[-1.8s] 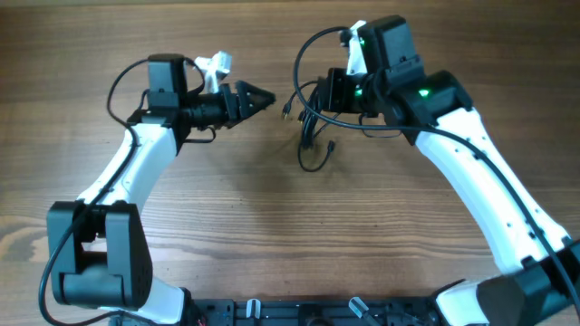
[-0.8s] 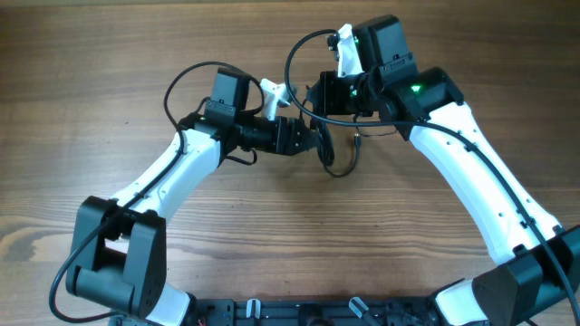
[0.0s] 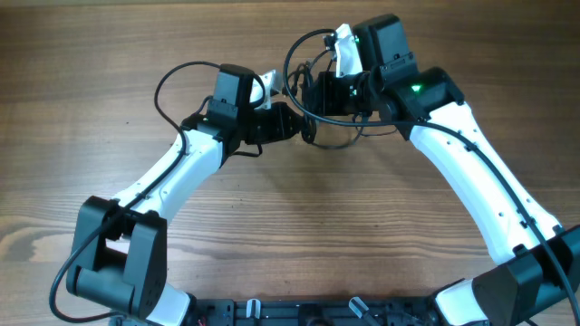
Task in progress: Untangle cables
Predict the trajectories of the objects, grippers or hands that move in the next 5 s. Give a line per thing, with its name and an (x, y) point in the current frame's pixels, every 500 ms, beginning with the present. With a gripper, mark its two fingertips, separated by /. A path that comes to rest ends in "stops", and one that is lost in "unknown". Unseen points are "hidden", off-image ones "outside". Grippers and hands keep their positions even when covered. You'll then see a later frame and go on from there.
tangled black cables: (315, 108) (311, 121) (300, 127) (301, 124) (307, 122) (317, 126) (332, 126) (328, 124) (258, 128) stops
robot's left gripper: (302, 124)/(306, 123) (290, 116)/(290, 116) (227, 133)/(238, 123) (259, 149)/(278, 138) (269, 147)/(291, 134) (286, 143)/(296, 137) (305, 146)/(314, 140) (308, 146)/(308, 146) (235, 111)/(235, 111) (240, 105)/(240, 105) (243, 106)/(243, 105)
robot's right gripper: (305, 96)/(305, 96) (303, 98)/(307, 98) (297, 105)/(320, 105) (325, 88)/(350, 92) (330, 91)/(355, 95) (330, 92)/(355, 96) (331, 92)/(355, 96) (330, 92)/(354, 96) (265, 119)/(286, 109) (248, 129)/(266, 118) (248, 131)/(259, 121)

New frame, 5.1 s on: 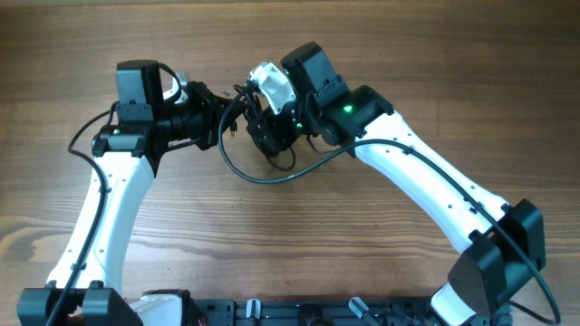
tangled black cables: (261, 128) (256, 130) (266, 140) (278, 132) (288, 124) (287, 131) (293, 130) (317, 111) (319, 120) (324, 118) (320, 112)
robot's left gripper: (244, 106)/(244, 106) (240, 115)/(245, 95) (230, 128)/(248, 110) (225, 127)/(249, 107) (255, 132)/(280, 119) (264, 123)/(274, 118) (270, 112)/(270, 112) (279, 112)/(286, 110) (306, 128)/(318, 131) (323, 135)/(332, 139) (306, 116)/(306, 116)
robot's right gripper: (250, 130)/(258, 122) (246, 135)/(249, 132) (250, 125)/(252, 124) (268, 111)/(271, 111) (279, 105)/(279, 105) (275, 107)/(276, 107) (275, 109)/(275, 109) (313, 86)/(314, 86) stops

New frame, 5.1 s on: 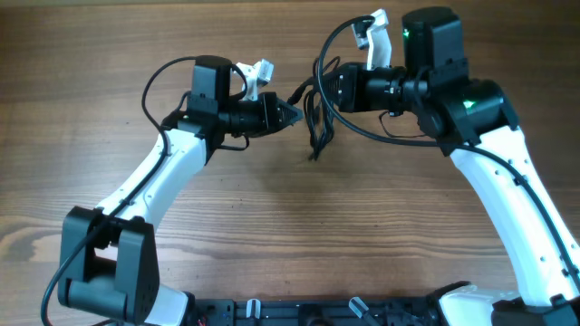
tangled black cables: (319, 110) (304, 126) (304, 124) (305, 121) (293, 116) (281, 110) (281, 102) (281, 106) (288, 105) (294, 104) (301, 103)
robot's left gripper: (302, 114)/(302, 114) (270, 132)/(279, 127) (279, 136)/(294, 131) (296, 140)/(297, 140) (274, 116)/(274, 115) (270, 117)/(270, 116) (267, 118)/(267, 118) stops
robot's right gripper: (317, 84)/(317, 84) (313, 101)/(314, 101) (307, 111)/(325, 115) (305, 112)/(321, 115) (274, 129)/(286, 121) (261, 135)/(271, 125) (270, 126)/(279, 114) (270, 125)/(278, 110) (262, 126)/(264, 119) (269, 112)/(270, 111) (285, 93)/(286, 93)

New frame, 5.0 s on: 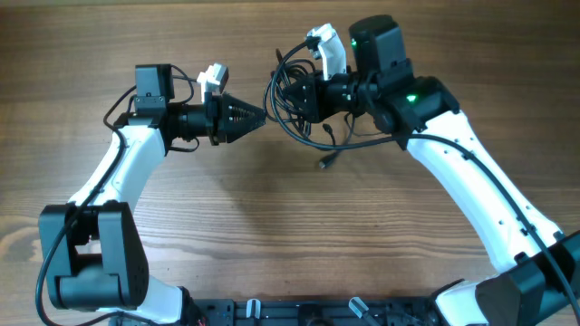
tangled black cables: (301, 103) (299, 123) (299, 122) (297, 122) (297, 113) (297, 103) (300, 108) (304, 122) (299, 126) (289, 124) (305, 141)
robot's left gripper: (265, 120)/(265, 115) (264, 111)/(264, 103) (280, 99)/(285, 90) (286, 98)/(287, 93) (286, 105)/(286, 104) (283, 129)/(283, 129) (257, 142)/(257, 142) (268, 97)/(268, 97) (265, 63)/(265, 63) (263, 58)/(263, 57) (259, 76)/(260, 76)
robot's right gripper: (285, 93)/(286, 93) (283, 105)/(284, 105) (283, 106)/(284, 106) (286, 106)/(287, 105) (297, 89)/(298, 88) (328, 31)/(329, 31) (383, 8)/(384, 9) (351, 55)/(375, 56) (290, 99)/(309, 79) (275, 96)/(275, 96) (272, 101)/(273, 101)

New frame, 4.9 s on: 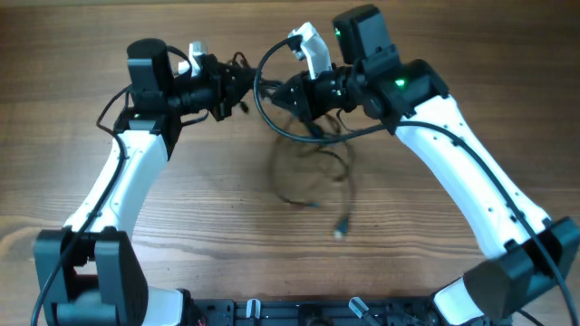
tangled black cables: (304, 138) (313, 156) (272, 157) (259, 167) (257, 165) (256, 165) (256, 165) (256, 165) (262, 160) (259, 146) (257, 136)
robot's left gripper: (258, 75)/(258, 74) (255, 79)/(255, 79) (225, 88)/(225, 87) (187, 155)/(199, 127) (194, 128)/(224, 98) (273, 186)/(285, 169) (270, 189)/(278, 170) (268, 187)/(273, 175) (266, 178)/(266, 178) (239, 127)/(239, 127) (241, 112)/(241, 112)
robot's right gripper: (274, 98)/(274, 98) (295, 116)/(298, 115) (285, 131)/(304, 124) (280, 134)/(300, 131) (311, 110)/(334, 110) (321, 108)/(344, 109) (321, 109)/(345, 109) (320, 109)/(345, 109) (320, 108)/(345, 109) (297, 103)/(314, 101) (250, 131)/(258, 120)

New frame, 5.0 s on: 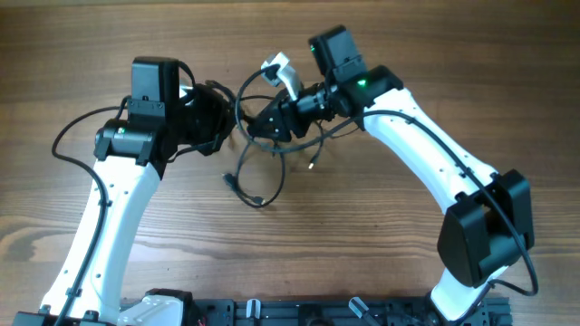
tangled black cables: (257, 136) (256, 131) (265, 137) (274, 143) (279, 147) (279, 147) (277, 143) (280, 142) (282, 142) (288, 135) (275, 120)
robot's left gripper: (241, 112)/(241, 112) (236, 87)/(236, 87) (172, 52)/(172, 52) (207, 117)/(207, 117) (212, 137)/(213, 136) (228, 137)/(229, 136) (245, 139)/(257, 122) (269, 127)/(289, 111) (286, 129)/(300, 119) (294, 123)/(294, 122) (217, 82)/(217, 82)
robot's right gripper: (250, 131)/(258, 120) (265, 128)/(266, 127) (295, 126)/(297, 126) (273, 113)/(291, 109) (301, 125)/(312, 120) (299, 131)/(300, 130) (284, 111)/(285, 111) (295, 102)/(295, 102) (289, 102)/(289, 102) (370, 74)/(371, 75) (395, 80)/(395, 81)

